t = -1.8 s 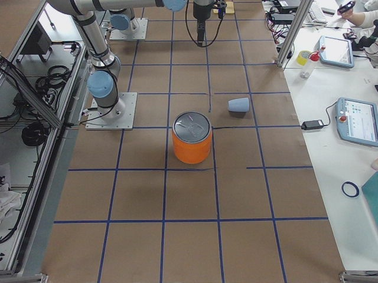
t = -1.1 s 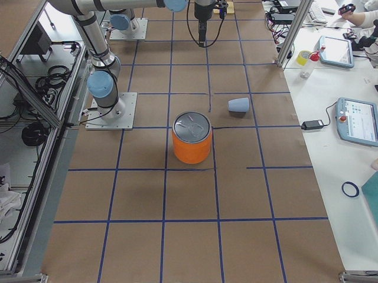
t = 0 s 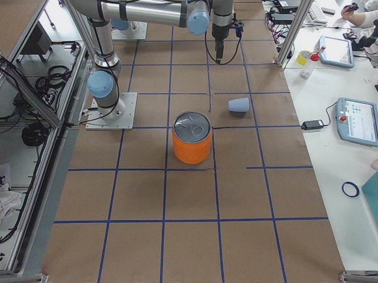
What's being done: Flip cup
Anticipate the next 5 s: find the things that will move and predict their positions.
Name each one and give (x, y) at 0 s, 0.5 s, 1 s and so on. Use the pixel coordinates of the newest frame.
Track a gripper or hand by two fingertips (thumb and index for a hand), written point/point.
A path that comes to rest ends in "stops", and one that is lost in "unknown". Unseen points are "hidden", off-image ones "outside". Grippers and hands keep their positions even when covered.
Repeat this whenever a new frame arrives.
light blue cup: (239, 105) (239, 105) (239, 105) (239, 103) (240, 99) (239, 92) (232, 74) (225, 57) (220, 48) stops
robot's right gripper: (217, 52)/(218, 63) (232, 77)/(233, 89) (240, 92)/(241, 103) (241, 99)/(242, 111) (241, 102)/(242, 113) (243, 86)/(246, 96) (235, 62)/(243, 67) (221, 52)/(232, 51) (214, 49)/(225, 46) (212, 49)/(222, 46) (211, 49)/(223, 46)

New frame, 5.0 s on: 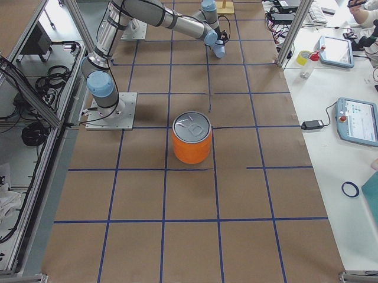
light blue cup: (219, 49) (219, 49) (219, 49) (219, 49) (219, 49) (219, 49) (221, 46) (227, 38) (231, 28) (228, 17) (227, 19)
operator's hand: (356, 6)/(351, 4) (351, 9)/(347, 7) (349, 10)/(345, 9) stops
robot's left gripper: outside outside outside (206, 19)/(207, 21) (210, 35)/(212, 35) (214, 43)/(216, 41) (217, 46)/(218, 45) (222, 39)/(222, 39) (230, 27)/(230, 27) (225, 17)/(225, 17) (223, 18)/(223, 18)
robot's right gripper: (211, 49)/(223, 46) (218, 43)/(231, 43) (224, 48)/(237, 54) (218, 45)/(225, 55) (211, 41)/(215, 53) (210, 40)/(212, 53) (206, 40)/(207, 52) stops

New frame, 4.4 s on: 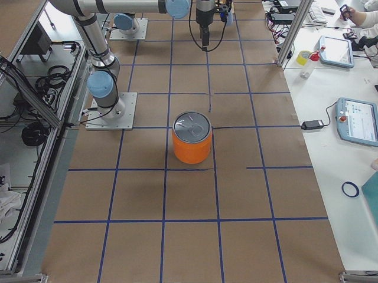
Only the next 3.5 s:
robot's left gripper: (225, 17)/(225, 18) (224, 17)/(224, 18) (223, 19)/(223, 20) (223, 17)/(223, 21) (225, 6)/(225, 14) outside/(218, 1) outside outside

